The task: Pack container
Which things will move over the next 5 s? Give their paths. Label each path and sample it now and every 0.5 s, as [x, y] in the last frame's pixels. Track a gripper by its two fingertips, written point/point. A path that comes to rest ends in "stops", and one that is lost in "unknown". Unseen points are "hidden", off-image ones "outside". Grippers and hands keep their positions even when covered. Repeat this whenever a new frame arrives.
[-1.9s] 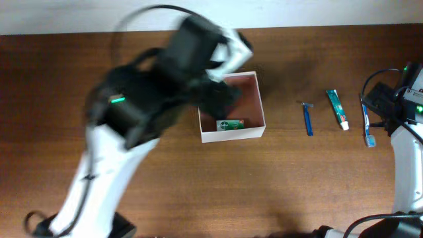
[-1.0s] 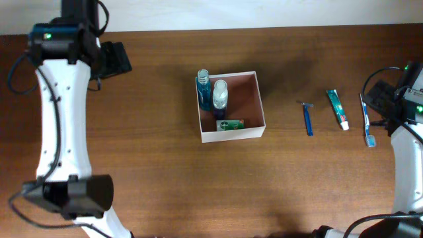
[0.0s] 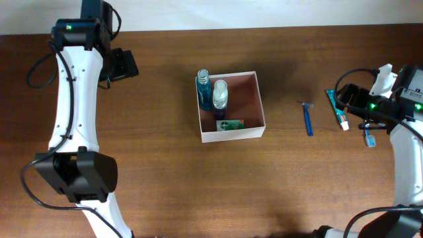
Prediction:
toothpaste tube: [337, 109] [337, 109] [337, 109] [337, 109] [337, 109] [337, 109] [333, 110] [331, 90] [287, 77] [257, 86] [249, 100]
robot's right gripper: [335, 96]/[364, 107] [333, 103]/[362, 111] [332, 108]/[361, 110] [327, 111]/[357, 109] [323, 114]/[352, 112] [329, 112]/[340, 111] [330, 112]/[334, 112] [329, 98]/[329, 98] [288, 75]/[288, 75] [254, 91]/[254, 91] [246, 85]/[250, 85]

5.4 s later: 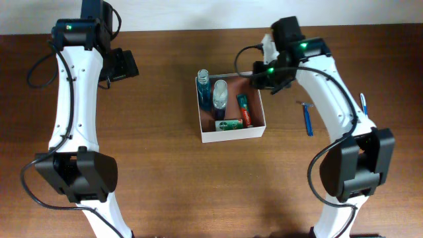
blue razor: [307, 118] [307, 118] [307, 118] [307, 118] [307, 118] [306, 117] [287, 104] [257, 85] [247, 99] [241, 108] [241, 108]
robot's right gripper: [252, 84]/[260, 84] [306, 100]/[317, 102] [303, 116]/[316, 117] [299, 124]/[313, 125] [300, 124]/[311, 125] [306, 127]/[306, 127] [290, 90]/[290, 90] [257, 91]/[257, 91] [250, 94]/[253, 94] [272, 91]/[281, 91] [357, 89]/[375, 93]

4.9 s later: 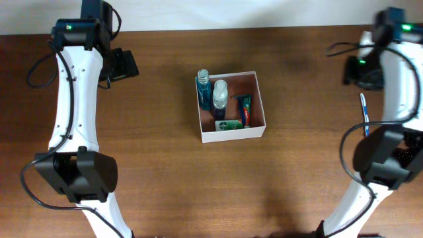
blue and white toothbrush: [367, 121] [367, 121] [367, 121] [367, 121] [360, 114] [344, 97] [288, 76] [256, 86] [248, 91] [241, 104] [239, 107]
robot's right gripper: [347, 85]/[364, 88] [365, 101]/[383, 105] [357, 107]/[375, 109] [355, 111]/[371, 112] [363, 112]/[363, 112] [341, 85]/[341, 85] [277, 65]/[277, 65] [247, 75]/[247, 75] [247, 75]/[247, 75] [244, 92]/[244, 92] [235, 90]/[253, 98]

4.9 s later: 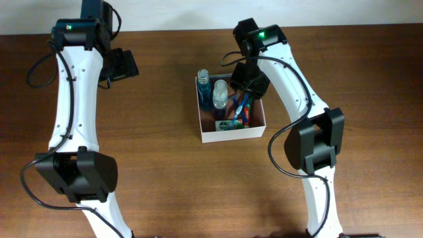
robot's right gripper: [236, 91]/[252, 97] [248, 93]/[267, 100] [275, 78]/[305, 82] [305, 135]/[344, 142] [291, 163]/[330, 172] [290, 171]/[329, 180] [297, 155]/[336, 165] [307, 138]/[343, 143] [304, 132]/[339, 133] [305, 138]/[338, 138] [304, 143]/[336, 146]

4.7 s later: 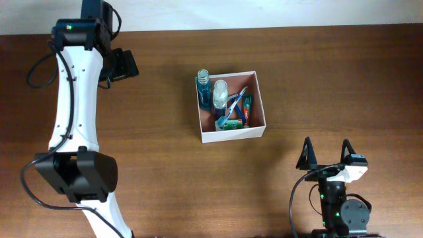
robot's left gripper: [94, 86]/[129, 75] [94, 86]/[129, 75] [94, 86]/[129, 75] [94, 86]/[129, 76] [102, 78]/[136, 68] [91, 95]/[130, 86] [92, 115]/[131, 109] [104, 132]/[142, 132] [102, 142]/[140, 141] [110, 152]/[145, 150] [110, 152]/[145, 150]

